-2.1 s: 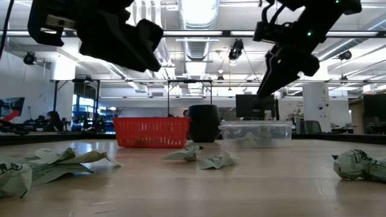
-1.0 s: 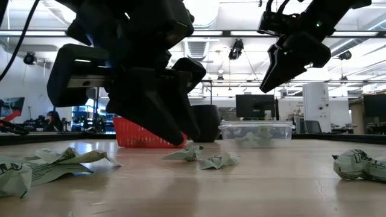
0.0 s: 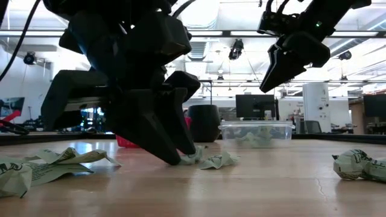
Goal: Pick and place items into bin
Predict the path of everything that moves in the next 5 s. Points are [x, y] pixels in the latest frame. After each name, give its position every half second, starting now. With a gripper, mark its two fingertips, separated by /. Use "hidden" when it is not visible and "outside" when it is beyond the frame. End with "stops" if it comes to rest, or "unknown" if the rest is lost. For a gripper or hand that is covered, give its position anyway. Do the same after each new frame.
small crumpled paper scrap: [186, 155] [191, 156] [186, 152] [168, 113] [156, 98] [155, 121] [153, 139] stops
robot's left gripper: [186, 157]/[175, 164] [187, 161]/[178, 167] [179, 158]/[179, 158] [168, 102]/[168, 102] [152, 100]/[152, 100] [153, 108]/[152, 108] [155, 106]/[153, 110] [146, 89]/[144, 92] [130, 72]/[126, 74] stops
robot's right gripper: [264, 91]/[262, 90] [264, 91]/[262, 90] [264, 91]/[262, 90] [263, 91]/[262, 90] [263, 91]/[262, 90] [263, 91]/[262, 90] [262, 93]/[261, 92] [249, 86]/[247, 87] [250, 103]/[243, 105] [239, 114]/[225, 117] [239, 121]/[220, 124]

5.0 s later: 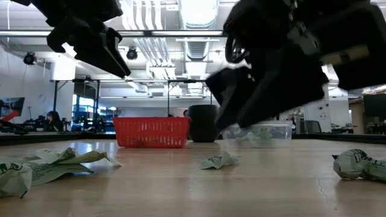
small crumpled printed paper scrap: [220, 160] [217, 161] [215, 162] [212, 160] [210, 158] [210, 158] [210, 158] [209, 158] [206, 156] [203, 154] [219, 133]
robot's right gripper: [239, 121]/[220, 124] [232, 150]/[217, 149] [225, 164]/[217, 163] [217, 159]/[217, 159] [209, 123]/[209, 123] [222, 134]/[215, 133] [223, 146]/[208, 143] [224, 161]/[210, 156] [220, 163]/[211, 159] [217, 154]/[216, 153] [225, 133]/[224, 132]

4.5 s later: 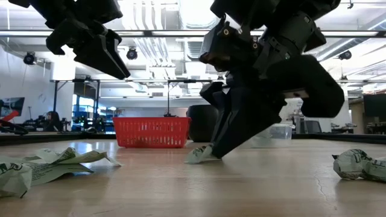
small crumpled printed paper scrap: [203, 154] [219, 133] [235, 111] [248, 104] [252, 115] [252, 122] [252, 132] stops
robot's left gripper: [128, 75]/[124, 77] [129, 75]/[125, 76] [130, 74]/[126, 75] [131, 72]/[128, 73] [132, 72]/[128, 73] [132, 72]/[128, 73] [133, 79]/[129, 81] [129, 99]/[118, 97] [94, 116]/[65, 116] [83, 136]/[43, 142] [86, 160]/[44, 171]
robot's right gripper: [217, 154]/[216, 153] [225, 133]/[224, 132] [250, 107]/[249, 107] [256, 103]/[256, 103] [261, 113]/[261, 112] [258, 113]/[259, 110] [257, 105]/[257, 99] [277, 63]/[274, 61] [284, 57]/[280, 56] stops

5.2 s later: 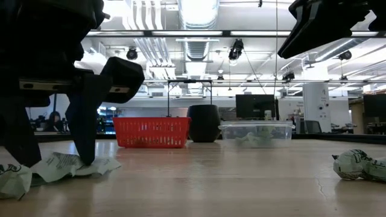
twisted paper scrap: [57, 165] [62, 160] [64, 138] [91, 124] [125, 111] [151, 104] [149, 126] [148, 138] stops
robot's left gripper: [85, 163]/[43, 174] [87, 156]/[56, 163] [69, 155]/[66, 155] [120, 101]/[120, 101] [148, 93]/[148, 93] [153, 103]/[153, 103] [152, 106]/[150, 110] [158, 74]/[156, 77] [152, 61]/[151, 64] stops
robot's right gripper: [283, 57]/[281, 56] [283, 57]/[281, 56] [283, 56]/[280, 55] [283, 56]/[280, 55] [283, 57]/[280, 56] [283, 58]/[281, 57] [284, 59]/[281, 58] [309, 67]/[302, 69] [345, 108]/[330, 112] [367, 127]/[331, 136] [383, 167]/[333, 168]

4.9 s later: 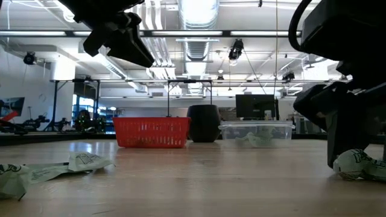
crumpled printed paper wad: [361, 165] [357, 153] [354, 140] [273, 105] [248, 101] [244, 101] [247, 101] [247, 108] [248, 136] stops
robot's left gripper: [152, 62]/[150, 65] [152, 62]/[150, 65] [152, 62]/[150, 65] [152, 62]/[150, 65] [151, 63]/[150, 66] [149, 68]/[147, 72] [149, 68]/[147, 71] [149, 68]/[147, 71] [148, 70]/[146, 72] [123, 82]/[116, 83] [108, 102]/[91, 104]
robot's right gripper: outside/[337, 167] [360, 173]/[331, 169] [341, 146]/[341, 146] [264, 105]/[264, 105] [233, 99]/[233, 99] [236, 97]/[236, 97] [240, 101]/[240, 101] [241, 106]/[241, 106] [240, 105]/[241, 103] [247, 74]/[246, 74] [250, 69]/[248, 69]

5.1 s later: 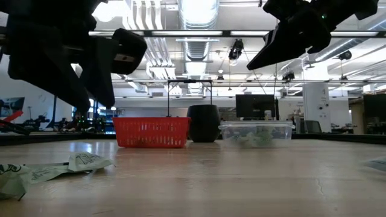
creased printed paper piece: [89, 162] [89, 162] [90, 162] [93, 163] [99, 163] [106, 152] [125, 119] [148, 80] [155, 91] [153, 104] [153, 116]
flat printed paper piece: [54, 172] [54, 172] [54, 172] [55, 171] [59, 169] [64, 167] stops
robot's left gripper: [110, 105]/[93, 107] [114, 126]/[89, 131] [107, 126]/[65, 130] [106, 157]/[64, 167] [111, 161]/[81, 167] [100, 158]/[94, 159] [124, 127]/[121, 127] [147, 83]/[146, 84] [155, 95]/[155, 96] [151, 104]/[150, 106] [156, 99]/[154, 103]

